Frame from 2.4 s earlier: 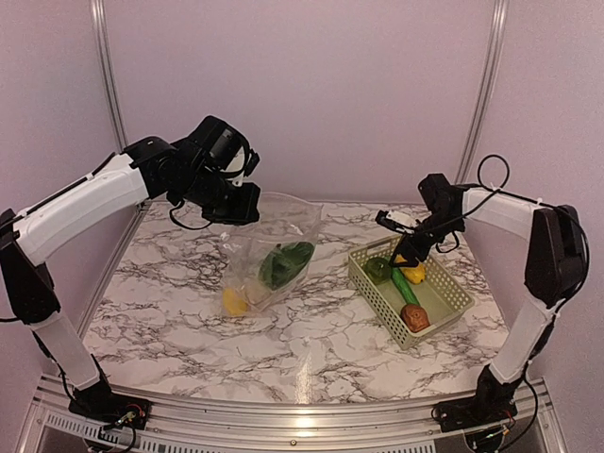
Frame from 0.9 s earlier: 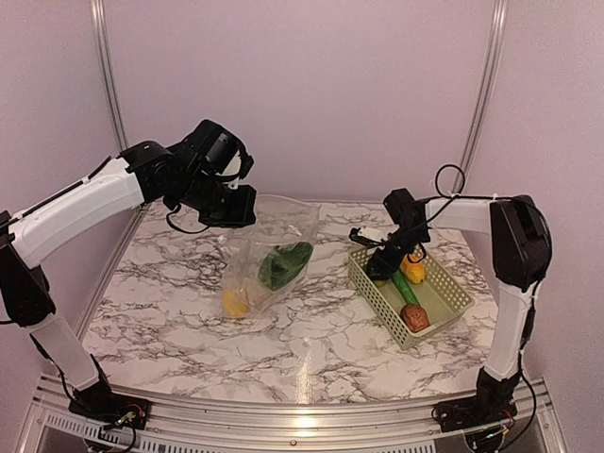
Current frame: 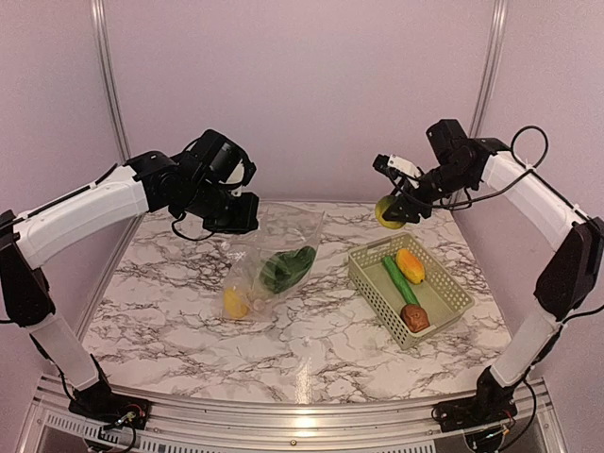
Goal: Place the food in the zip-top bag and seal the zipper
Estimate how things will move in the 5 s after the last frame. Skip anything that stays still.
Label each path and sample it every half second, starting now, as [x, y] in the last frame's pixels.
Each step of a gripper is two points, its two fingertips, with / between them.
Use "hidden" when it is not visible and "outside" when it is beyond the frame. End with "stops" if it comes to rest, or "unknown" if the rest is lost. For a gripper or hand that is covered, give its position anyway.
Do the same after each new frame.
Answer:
clear zip-top bag: [271, 260] [271, 260] [271, 260] [268, 258] [265, 256] [263, 256] [263, 257] [263, 260] [260, 256] [257, 242] [264, 254]
round green-yellow citrus fruit: [391, 212] [347, 199] [300, 185] [276, 189] [270, 208] [263, 243] [239, 277] [240, 278] [238, 271] [239, 260] [254, 274]
leafy green bok choy: [282, 273] [283, 272] [283, 270] [280, 267] [278, 264] [277, 264] [278, 268] [279, 272] [277, 269] [276, 260] [286, 264]
yellow lemon: [235, 303] [236, 303] [237, 304] [237, 304] [237, 304] [237, 305] [237, 307] [237, 307] [233, 300] [230, 289] [248, 306]
robot's left gripper: [255, 226]/[255, 226] [258, 225]/[259, 225] [260, 223]/[260, 223] [255, 215]/[256, 215] [252, 218]/[253, 218] [248, 220]/[249, 220] [249, 223]/[251, 223] [248, 231]/[256, 231] [240, 233]/[241, 233] [243, 216]/[243, 216] [227, 219]/[236, 221]
robot's right gripper: [384, 218]/[389, 202] [343, 179]/[345, 159] [293, 187]/[291, 161] [270, 206]/[270, 184] [259, 211]/[262, 191] [259, 215]/[265, 185] [291, 230]/[287, 203] [289, 257]/[286, 248] [285, 247]/[285, 247] [282, 232]/[282, 232] [282, 230]/[282, 230]

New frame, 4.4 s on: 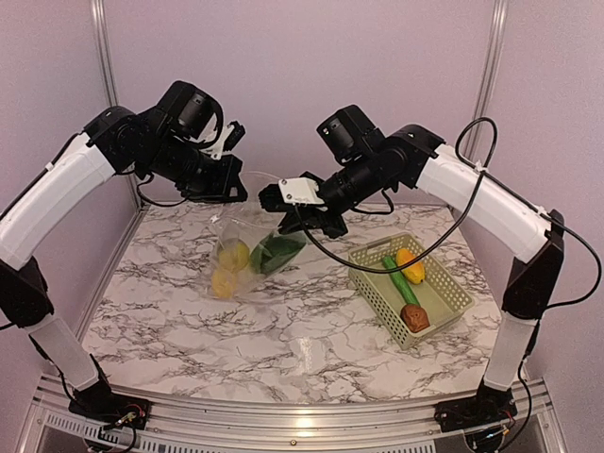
clear zip-top bag: [255, 238] [264, 255] [263, 250] [266, 248] [268, 248] [270, 247] [270, 255] [274, 253] [277, 253] [279, 255] [281, 259]
round green-yellow citrus fruit: [233, 255] [255, 274] [253, 272] [253, 271] [254, 271] [255, 271] [257, 275] stops
leafy green bok choy: [272, 258] [287, 265] [285, 262] [283, 266] [283, 269] [285, 269] [286, 276] [290, 271] [292, 271] [294, 274] [296, 278]
yellow lemon: [224, 283] [249, 307] [246, 304] [244, 302] [243, 301] [243, 301] [244, 305] stops
robot's left gripper: [245, 198]/[245, 198] [228, 221]/[237, 223] [235, 207]/[235, 207] [240, 207]/[240, 207] [241, 214]/[241, 214] [245, 208]/[245, 208] [245, 222]/[245, 221] [250, 219]/[250, 219] [254, 220]/[255, 220] [257, 222]/[257, 222] [263, 227]/[263, 227]
robot's right gripper: [282, 232]/[282, 232] [282, 231]/[282, 230] [281, 228]/[281, 228] [299, 232]/[296, 217] [363, 202]/[364, 188] [409, 257]/[412, 248] [408, 271]/[411, 258] [413, 300]/[415, 285] [415, 309]/[420, 295] [413, 319]/[420, 307] [413, 319]/[419, 310]

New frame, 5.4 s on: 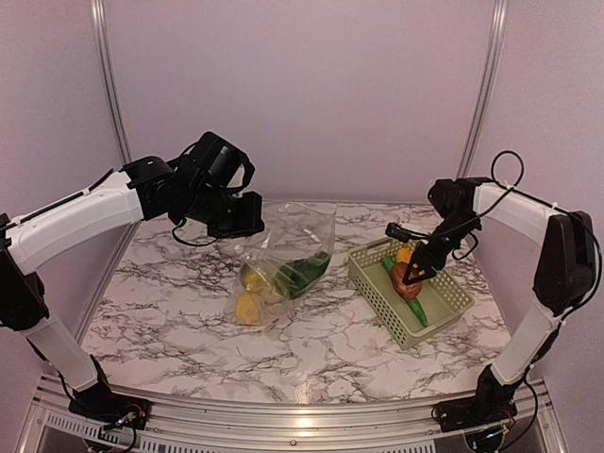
clear zip-top bag: [281, 260] [281, 260] [281, 258] [280, 254] [277, 256] [274, 260] [271, 263] [269, 266] [270, 269] [271, 269] [268, 264]
brown potato: [406, 280] [369, 207] [319, 182] [296, 200] [279, 220] [272, 263] [258, 292] [251, 308] [251, 310] [250, 309] [247, 306]
robot's left gripper: [262, 228]/[262, 228] [261, 228]/[261, 228] [261, 228]/[261, 228] [264, 217]/[265, 217] [263, 218]/[263, 218] [257, 221]/[257, 221] [257, 223]/[257, 223] [253, 227]/[256, 227] [236, 230]/[249, 226] [245, 245]/[251, 244] [250, 230]/[250, 230]
robot's right gripper: [405, 281]/[409, 272] [371, 212]/[370, 200] [311, 187]/[308, 168] [296, 214]/[293, 194] [283, 234]/[279, 213] [281, 247]/[278, 216] [303, 247]/[295, 220] [289, 275]/[285, 266] [283, 266]/[281, 263] [281, 262]/[280, 259] [280, 235]/[275, 216]

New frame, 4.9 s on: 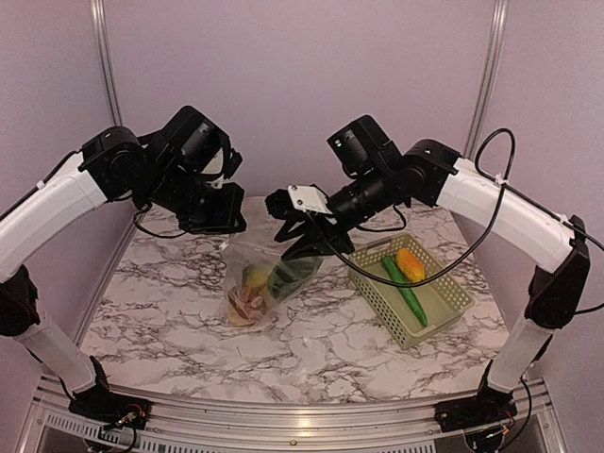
brown potato: [246, 306] [249, 307] [252, 309] [254, 310] [252, 310] [252, 310] [252, 310] [253, 310] [257, 313] stops
light green cucumber: [405, 290] [405, 290] [405, 290] [405, 290] [405, 290] [405, 290] [406, 289] [409, 287] [404, 232] [368, 176] [322, 160]
leafy green bok choy: [288, 278] [288, 282] [288, 286] [287, 288] [285, 287] [285, 287] [285, 287] [286, 288] [289, 291] [291, 289] [291, 285]
robot's left gripper: [244, 228]/[244, 228] [249, 237]/[249, 237] [247, 238]/[248, 238] [240, 241]/[240, 241] [235, 241]/[235, 241] [234, 241]/[234, 241] [234, 240]/[234, 240] [234, 241]/[235, 241] [241, 243]/[241, 243] [250, 239]/[250, 239] [252, 232]/[252, 232]
robot's right gripper: [283, 258]/[278, 242] [333, 181]/[335, 166] [381, 218]/[385, 214] [384, 257]/[388, 254] [384, 260]/[392, 255] [384, 260]/[392, 255] [385, 263]/[394, 258] [386, 265]/[392, 262] [385, 206]/[391, 204] [367, 112]/[371, 110] [325, 107]/[325, 102]

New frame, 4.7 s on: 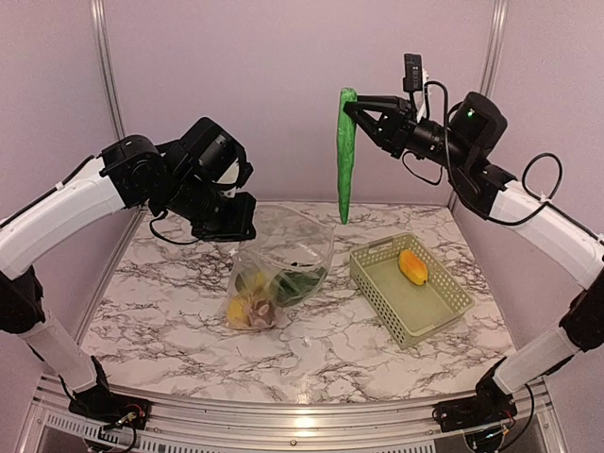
clear zip-top bag: [277, 265] [274, 262] [267, 263] [264, 263] [263, 264] [261, 267] [261, 269] [261, 267] [266, 267] stops
brown potato: [261, 311] [261, 310] [254, 309] [247, 310] [244, 312] [244, 314] [243, 315] [243, 315] [251, 317] stops
light green cucumber: [345, 153] [300, 166] [262, 214] [256, 267] [255, 277] [254, 278] [252, 279] [250, 278] [256, 281] stops
leafy green bok choy: [293, 287] [290, 283] [284, 285] [280, 286] [278, 287] [277, 288] [277, 286] [275, 284] [279, 290] stops
robot's left gripper: [253, 235]/[253, 235] [249, 228]/[249, 228] [236, 230]/[236, 230] [234, 225]/[234, 225] [238, 226]/[238, 226] [236, 230]/[237, 229] [229, 229]/[240, 226] [229, 224]/[230, 224] [234, 227]/[235, 227] [238, 231]/[238, 231] [234, 227]/[234, 227]
robot's right gripper: [345, 105]/[347, 101] [307, 122]/[307, 116] [264, 172]/[264, 165] [283, 172]/[284, 151] [298, 218]/[292, 196] [299, 284]/[291, 263] [279, 261]/[279, 261] [280, 260]/[280, 259] [313, 208]/[310, 193] [388, 206]/[392, 202] [387, 254]/[390, 250]

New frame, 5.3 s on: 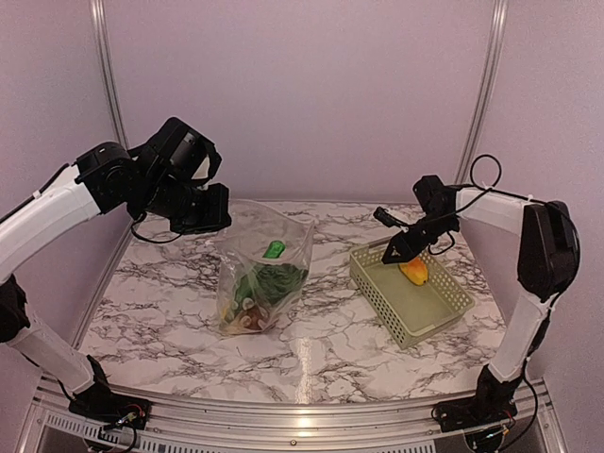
clear zip-top bag: [262, 264] [257, 264] [253, 263] [249, 263] [245, 262] [236, 262] [236, 262] [246, 263] [266, 260] [270, 267] [266, 265]
round green-yellow citrus fruit: [246, 290] [244, 290] [243, 290] [240, 289] [235, 287] [224, 284] [222, 284] [227, 285] [237, 282] [253, 288] [252, 288]
brown potato: [250, 317] [248, 316] [247, 315] [246, 314] [242, 312] [230, 307] [226, 307] [229, 310] [246, 305] [258, 314] [257, 313]
light green cucumber: [253, 278] [250, 277] [248, 276] [244, 274] [239, 273] [232, 272] [230, 272] [238, 274] [253, 271] [262, 278] [258, 277]
dark green cucumber: hidden hidden hidden hidden hidden hidden [398, 293] [395, 243] [360, 172] [295, 159] [276, 168]
leafy green bok choy: [276, 285] [271, 282] [268, 281] [264, 278] [259, 278] [251, 283] [251, 284] [260, 285] [278, 280] [287, 288] [282, 285]
yellow lemon: [231, 311] [231, 311] [230, 310] [229, 310] [224, 307] [215, 299] [211, 298] [212, 301] [219, 300] [237, 308] [236, 308]
robot's left gripper: [228, 222]/[229, 222] [218, 222]/[218, 222] [214, 220]/[215, 220] [204, 221]/[204, 221] [202, 220]/[203, 220] [202, 214]/[203, 214] [203, 214]/[204, 214] [218, 221]/[218, 221] [251, 208]/[251, 208] [245, 222]/[246, 222] [237, 221]/[237, 221]
robot's right gripper: [383, 261]/[387, 258] [369, 271]/[375, 268] [363, 282]/[372, 277] [383, 273]/[390, 269] [371, 269]/[378, 265] [361, 286]/[368, 281] [366, 280]/[369, 278] [367, 224]/[369, 222] [352, 128]/[351, 125] [293, 112]/[292, 110] [279, 114]/[278, 112]

